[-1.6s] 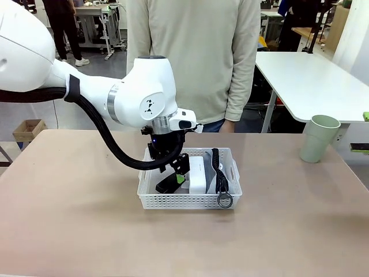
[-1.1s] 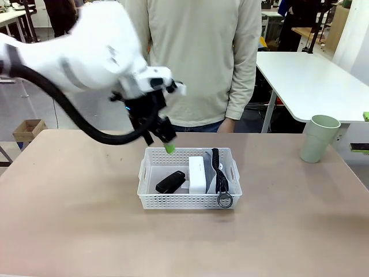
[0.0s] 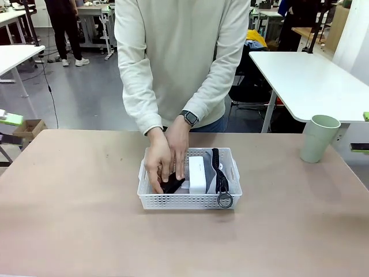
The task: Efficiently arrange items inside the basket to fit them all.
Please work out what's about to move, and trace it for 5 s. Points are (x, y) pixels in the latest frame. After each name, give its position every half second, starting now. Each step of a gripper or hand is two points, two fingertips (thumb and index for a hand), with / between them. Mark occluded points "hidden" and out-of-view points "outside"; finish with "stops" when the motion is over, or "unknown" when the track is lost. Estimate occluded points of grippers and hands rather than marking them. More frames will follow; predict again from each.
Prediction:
black stapler: (172, 183) (177, 182) (181, 181) (185, 180) stops
hand on the left: (165, 181)/(161, 193) (160, 163)/(155, 174) (154, 146)/(149, 154) (149, 132)/(145, 138) outside outside outside (139, 144)/(134, 152) (156, 143)/(152, 151) (159, 141)/(155, 150) (161, 141)/(157, 149)
hand on the right: (171, 172)/(179, 179) (185, 157)/(191, 164) (198, 143)/(203, 150) (208, 131)/(211, 139) (200, 133)/(203, 141) (204, 134)/(206, 143) (206, 135)/(208, 143) (208, 136)/(210, 144) (223, 136)/(225, 144) (228, 137)/(229, 145) (228, 137)/(229, 145)
robot's left gripper: (20, 123)/(21, 140) (32, 124)/(31, 139) stops
robot's right gripper: (350, 146)/(364, 116) (350, 146)/(364, 116) (350, 146)/(364, 116) (355, 150)/(362, 130) outside outside (364, 163)/(359, 181) (349, 158)/(344, 175) (335, 156)/(331, 171) (332, 154)/(326, 167) (323, 151)/(319, 163)

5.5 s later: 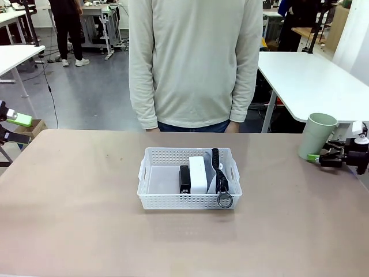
light green cup: (317, 137) (316, 136) (316, 136) (315, 135) (315, 135) (325, 125) (349, 114) (347, 134) (311, 134) (198, 141) (186, 148)
robot's right gripper: (314, 146)/(309, 156) (310, 142)/(306, 151) (313, 134)/(309, 143) (307, 133)/(305, 138) (307, 132)/(305, 137) (310, 124)/(313, 127) (336, 120)/(346, 124) (333, 130)/(360, 141) (288, 137)/(307, 146) (192, 147)/(185, 153) (184, 152)/(175, 159)

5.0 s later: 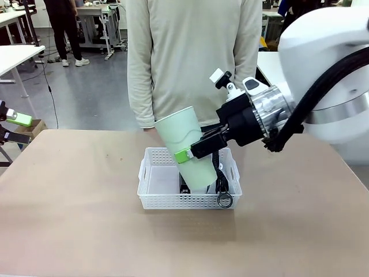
light green cup: (186, 148) (170, 139) (175, 148) (166, 149) (158, 157) (162, 162) (163, 169) (164, 175) (161, 178) stops
robot's right gripper: (184, 152)/(175, 159) (178, 147)/(156, 147) (193, 168)/(171, 164) (171, 155)/(148, 149) (167, 164)/(143, 159) (174, 168)/(149, 163) (175, 176)/(151, 171) (175, 181)/(152, 177) (176, 180)/(149, 175) (176, 179)/(148, 174) (184, 163)/(155, 157)

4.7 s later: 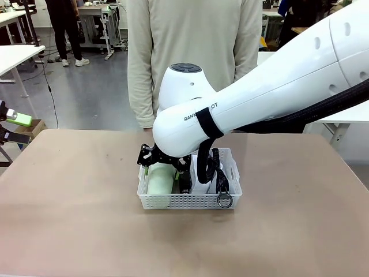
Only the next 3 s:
robot's right gripper: (175, 178)/(148, 173) (196, 151)/(167, 143) (286, 138)/(280, 109) (356, 158)/outside (355, 154)/(367, 124) stops

